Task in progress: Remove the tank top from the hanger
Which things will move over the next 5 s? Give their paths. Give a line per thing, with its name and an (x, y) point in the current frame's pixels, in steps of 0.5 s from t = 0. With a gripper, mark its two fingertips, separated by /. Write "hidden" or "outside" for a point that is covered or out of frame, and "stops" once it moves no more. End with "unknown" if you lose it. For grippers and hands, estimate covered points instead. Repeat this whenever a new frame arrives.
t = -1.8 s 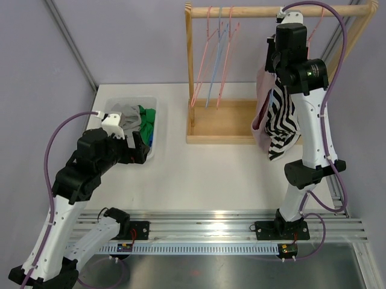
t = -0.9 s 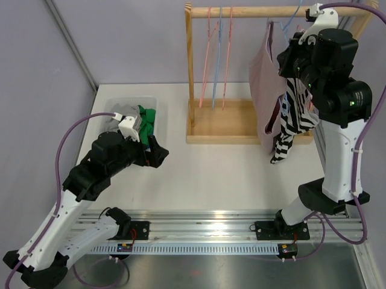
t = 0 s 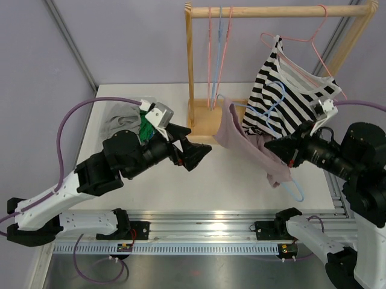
pink tank top: (253, 146) (251, 159) (237, 168) (215, 174) (223, 191) (223, 198) stops
blue wire hanger: (265, 135) (261, 157) (254, 160) (238, 152) (263, 97) (292, 95) (281, 81) (266, 56) (235, 55) (223, 55) (222, 55)
robot's left gripper: (191, 130)/(211, 146) (208, 134)/(225, 143) (196, 130)/(196, 130) (148, 113)/(148, 113) (203, 169)/(203, 169) (199, 174)/(199, 174) (175, 162)/(195, 173) (164, 164)/(185, 174) (161, 165)/(182, 175) (164, 166)/(185, 176) (191, 179)/(210, 190)
robot's right gripper: (266, 142)/(266, 142) (260, 167)/(260, 167) (259, 168)/(259, 168) (251, 173)/(251, 173) (254, 116)/(254, 116) (284, 115)/(284, 115) (276, 97)/(276, 97) (262, 56)/(262, 56) (228, 62)/(228, 62) (218, 62)/(218, 62) (232, 75)/(258, 71)

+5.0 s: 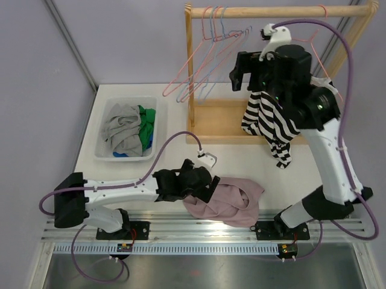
pink tank top: (223, 199) (226, 199) (210, 191) (150, 146) (125, 126) (129, 129) (129, 128) stops
black-and-white striped tank top: (286, 101) (286, 101) (286, 101) (286, 101) (286, 101) (286, 101) (286, 101) (286, 101) (282, 101) (272, 102) (268, 100)
pink wire hanger: (305, 54) (305, 54) (305, 54) (305, 54) (305, 54) (305, 54) (305, 54) (305, 54) (301, 55) (285, 57) (279, 56)
robot's left gripper: (191, 179)/(210, 190) (208, 191)/(216, 196) (194, 176)/(195, 176) (125, 117)/(126, 117) (123, 105)/(123, 105) (138, 122)/(142, 121) (113, 101)/(134, 94) (120, 145)/(141, 143) (128, 149)/(149, 151) (131, 149)/(152, 152) (134, 150)/(155, 152)
robot's right gripper: (232, 75)/(258, 71) (266, 105)/(293, 98) (265, 126)/(290, 119) (266, 124)/(291, 118) (257, 114)/(282, 108) (262, 100)/(290, 98) (300, 59)/(333, 65) (301, 60)/(332, 59) (297, 66)/(316, 64) (290, 68)/(291, 67) (280, 58)/(280, 58)

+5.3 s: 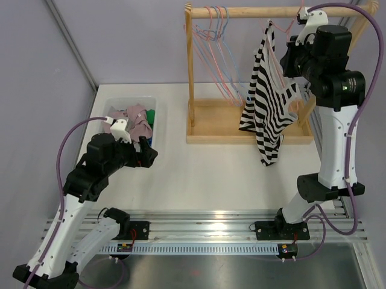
black-and-white striped tank top: (270, 98) (272, 129) (263, 141) (255, 148) (248, 154) (233, 160) (218, 165) (221, 173) (217, 175) stops
pink wire hanger: (285, 55) (287, 111) (273, 134) (259, 150) (247, 162) (235, 155) (224, 148) (264, 99) (285, 96) (264, 67) (246, 53)
robot's left gripper: (137, 149)/(157, 152) (152, 145)/(171, 151) (172, 144)/(191, 153) (189, 147)/(206, 154) (204, 147)/(206, 148) (168, 137)/(168, 137) (168, 138)/(168, 138) (200, 175)/(200, 175) (177, 165)/(191, 170) (158, 161)/(180, 168) (153, 162)/(175, 170)
robot's right gripper: (283, 61)/(283, 61) (287, 118)/(287, 118) (257, 168)/(257, 168) (245, 173)/(245, 173) (244, 173)/(244, 173) (237, 182)/(237, 182) (232, 167)/(232, 167) (250, 121)/(250, 121) (278, 110)/(278, 110) (260, 81)/(260, 81) (242, 60)/(242, 60)

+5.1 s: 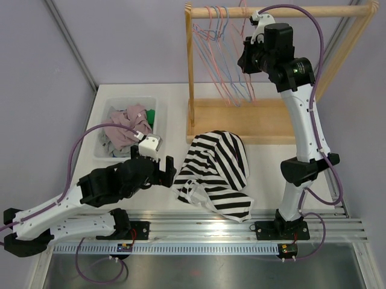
blue wire hanger: (224, 53) (224, 55) (221, 55) (218, 55) stops
black-and-white striped tank top: (215, 176) (215, 176) (215, 176) (196, 165) (163, 146) (126, 128) (124, 127) (130, 128) stops
pink wire hanger: (243, 51) (239, 53) (238, 55) (235, 55) (232, 53) (232, 52) (231, 54) stops
robot's left gripper: (153, 162)/(176, 170) (182, 162)/(203, 171) (204, 172)/(222, 182) (203, 177)/(204, 177) (157, 126)/(158, 126) (98, 94)/(99, 94) (121, 101)/(121, 101) (131, 119)/(136, 118) (99, 97)/(124, 91) (80, 145)/(108, 139) (89, 163)/(116, 160)
robot's right gripper: (240, 63)/(240, 63) (234, 75)/(254, 72) (278, 94)/(307, 92) (280, 114)/(308, 107) (280, 115)/(308, 108) (281, 114)/(308, 107) (267, 120)/(291, 110) (265, 142)/(285, 129) (268, 137)/(292, 133) (281, 146)/(307, 146) (281, 153)/(308, 153)

